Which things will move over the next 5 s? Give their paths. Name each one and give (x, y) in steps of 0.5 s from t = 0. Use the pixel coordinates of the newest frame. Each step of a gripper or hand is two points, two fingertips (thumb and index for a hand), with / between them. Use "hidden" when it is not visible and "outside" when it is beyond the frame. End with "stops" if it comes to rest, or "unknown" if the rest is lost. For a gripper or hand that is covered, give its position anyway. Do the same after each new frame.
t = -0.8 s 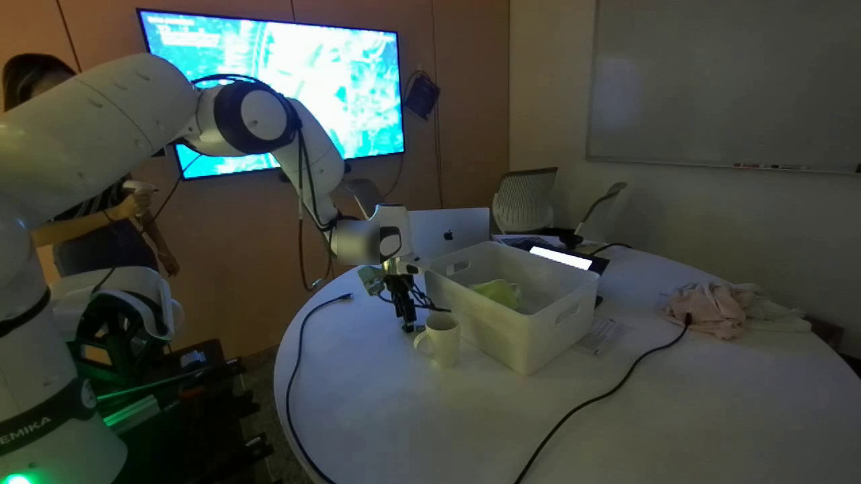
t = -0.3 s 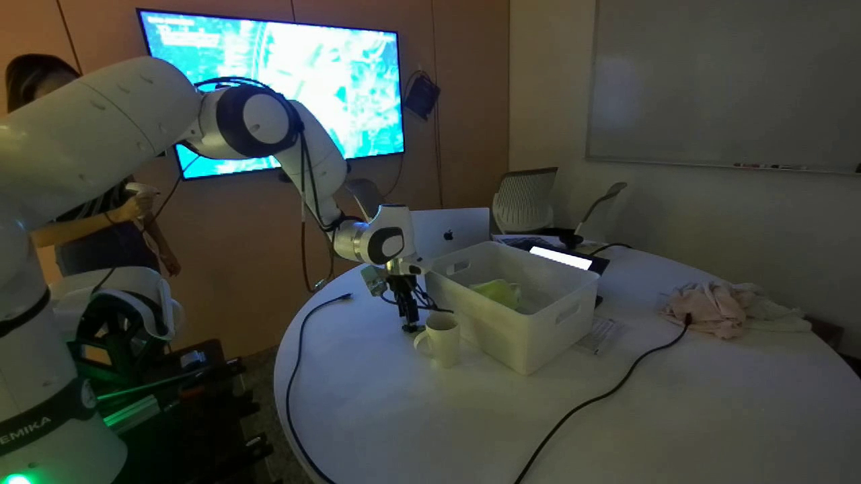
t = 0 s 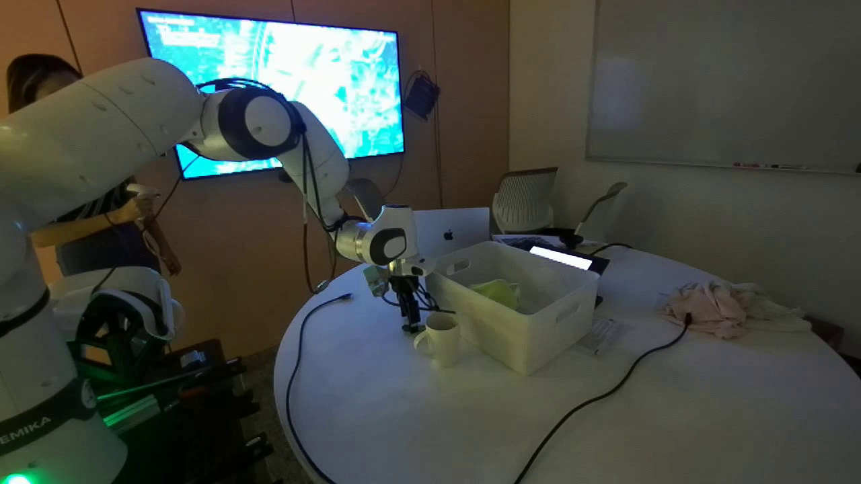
green marker pen: (421, 328) (421, 325) (424, 320) (419, 314) (415, 307) (411, 298) (415, 283) (433, 287) (451, 292) (451, 300) (451, 307)
human hand on the left: (140, 194)/(153, 202) (138, 193)/(152, 202) (136, 191)/(149, 199) outside outside outside outside (62, 165)/(73, 172) (62, 167)/(74, 175) outside outside
gripper: (414, 331)/(406, 316) (420, 333)/(412, 318) (420, 328)/(417, 321) (420, 326)/(418, 323) (416, 323)/(414, 320) (406, 303)/(404, 300) (408, 287)/(407, 284) (428, 293)/(428, 288) (451, 297)/(451, 292) (454, 307)/(454, 303) (451, 312)/(451, 307)

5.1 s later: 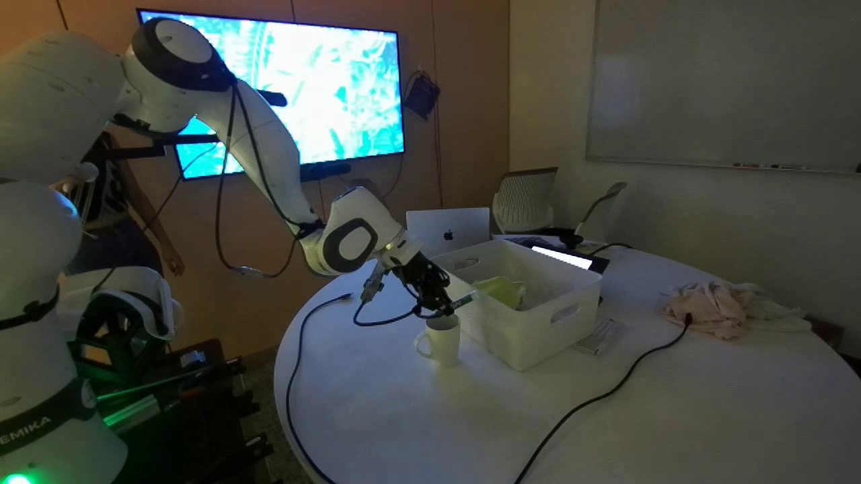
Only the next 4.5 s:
green marker pen: (451, 308) (449, 310) (449, 305) (448, 305) (445, 312) (445, 323) (445, 333) stops
gripper: (450, 312)/(451, 307) (447, 316)/(447, 311) (447, 312)/(447, 307) (443, 315)/(443, 310) (441, 320)/(442, 312) (430, 291)/(426, 274) (425, 270)/(419, 255) (422, 267)/(420, 261) (387, 228)/(382, 227) (339, 134)/(335, 134)

